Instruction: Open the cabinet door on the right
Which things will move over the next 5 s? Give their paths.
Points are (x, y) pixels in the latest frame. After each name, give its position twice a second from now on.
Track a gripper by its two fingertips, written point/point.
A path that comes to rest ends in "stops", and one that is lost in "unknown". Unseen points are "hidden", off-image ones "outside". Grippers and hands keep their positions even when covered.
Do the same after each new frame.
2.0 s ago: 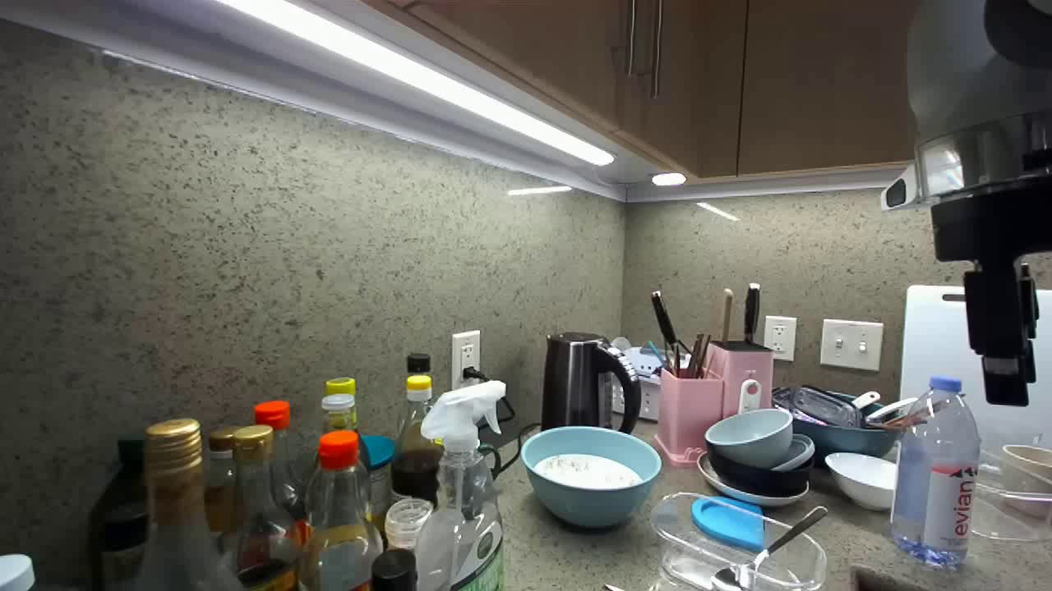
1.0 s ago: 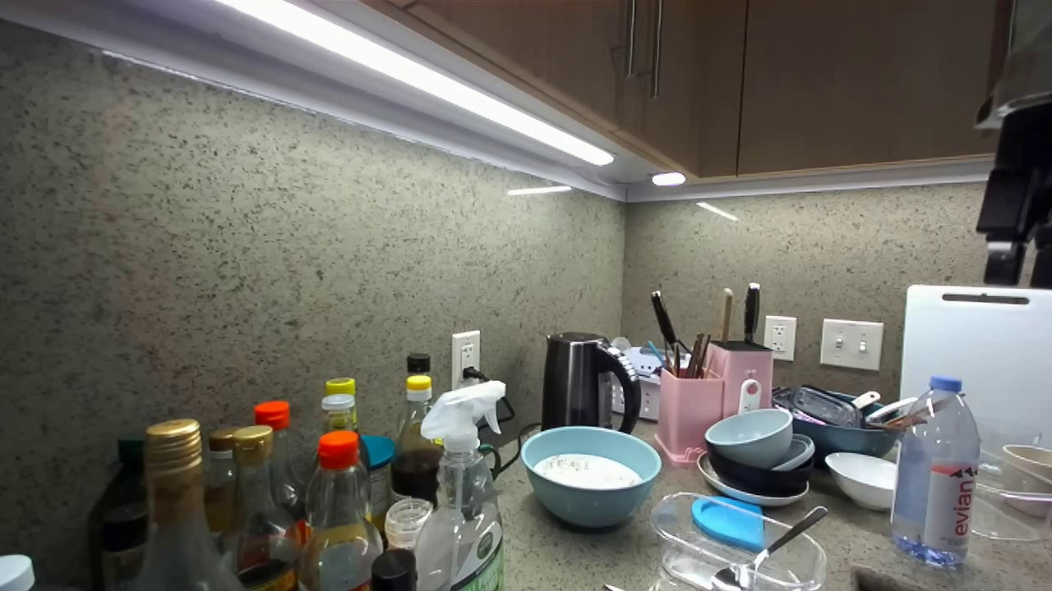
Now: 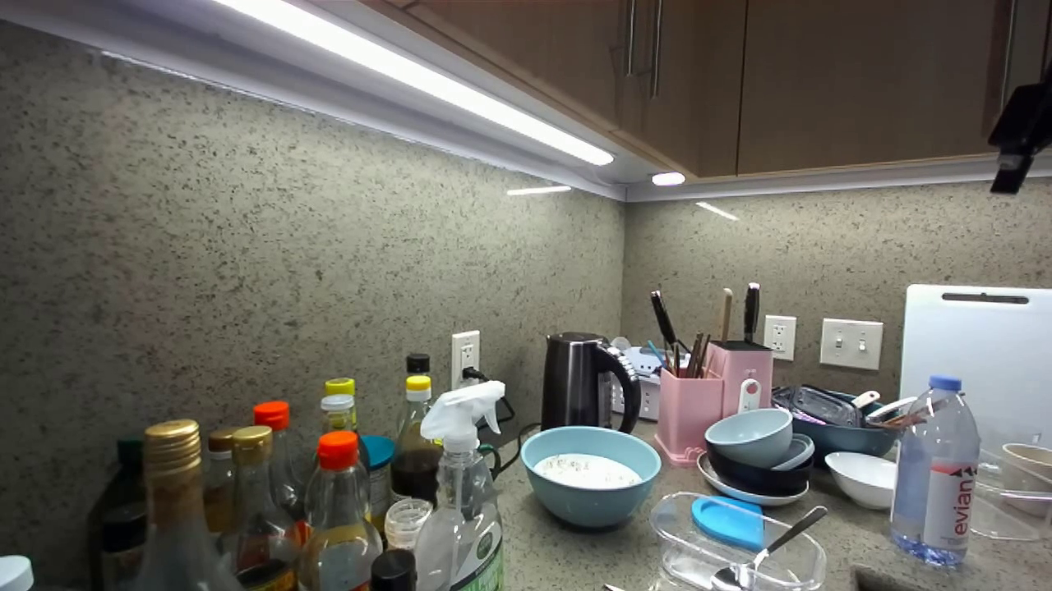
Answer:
black robot gripper: (1003, 192)/(1050, 197) (998, 156)/(1050, 159) (992, 128)/(1050, 128) (992, 87)/(1050, 85) (992, 72)/(1050, 68) (983, 70)/(1050, 65) (975, 68)/(1049, 62) (970, 65)/(1049, 60) (964, 63)/(1044, 58) (978, 64)/(1036, 63) (992, 64)/(1020, 64)

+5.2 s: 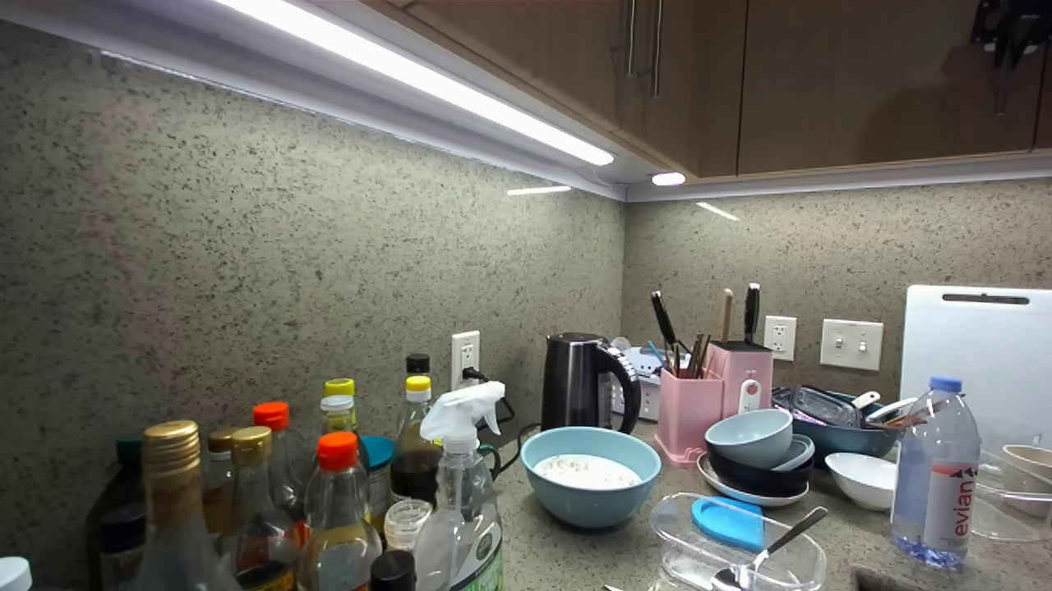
brown wooden cabinet door: (891, 80) (891, 79) (891, 77) (890, 76) (890, 76) (888, 75) (886, 74) (886, 74) (880, 72) (875, 71) (872, 71)
black robot gripper: (998, 64)/(1013, 64) (999, 57)/(1013, 57) (998, 46)/(1015, 46) (994, 41)/(1013, 39) (994, 41)/(1013, 39) (989, 36)/(1007, 34) (981, 29)/(999, 27) (980, 28)/(998, 26) (963, 21)/(982, 19) (947, 16)/(966, 14) (938, 13)/(957, 11)

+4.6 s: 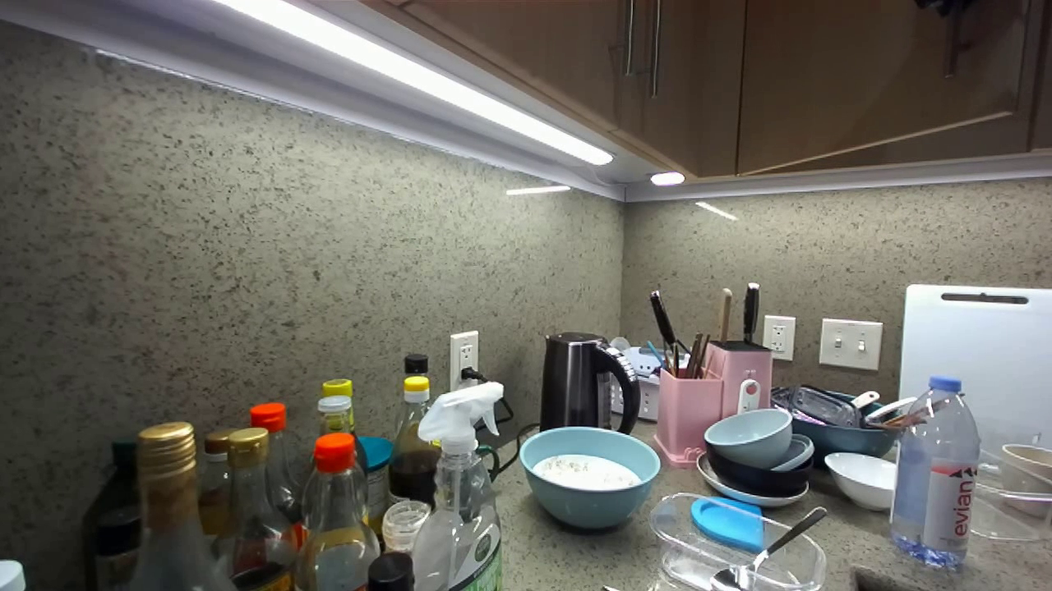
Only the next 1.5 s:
black robot gripper: (944, 15)/(963, 13) (937, 13)/(955, 11) (929, 11)/(948, 9) (922, 9)/(941, 7)

